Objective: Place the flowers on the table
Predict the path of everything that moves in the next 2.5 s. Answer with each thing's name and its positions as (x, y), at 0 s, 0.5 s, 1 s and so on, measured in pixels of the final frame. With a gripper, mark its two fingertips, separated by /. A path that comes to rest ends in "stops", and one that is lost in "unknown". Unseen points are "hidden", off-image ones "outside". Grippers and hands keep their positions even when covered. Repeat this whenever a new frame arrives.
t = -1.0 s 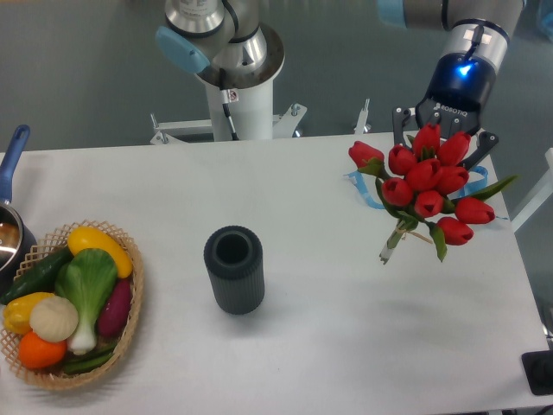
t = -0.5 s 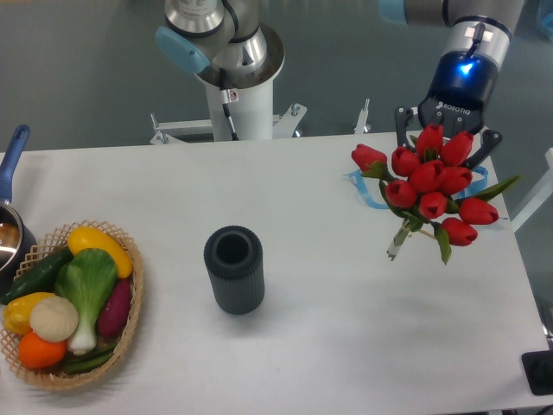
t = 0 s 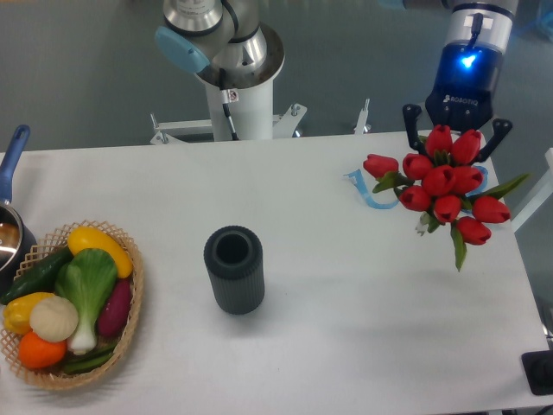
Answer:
red tulip bouquet: (444, 188) (418, 209) (385, 239) (378, 249) (372, 259) (365, 270)
black two-finger gripper: (436, 177)/(454, 180) (418, 191)/(434, 193) (388, 213)/(403, 216) (385, 219)/(412, 229) (381, 226)/(421, 242) (378, 233)/(430, 254)

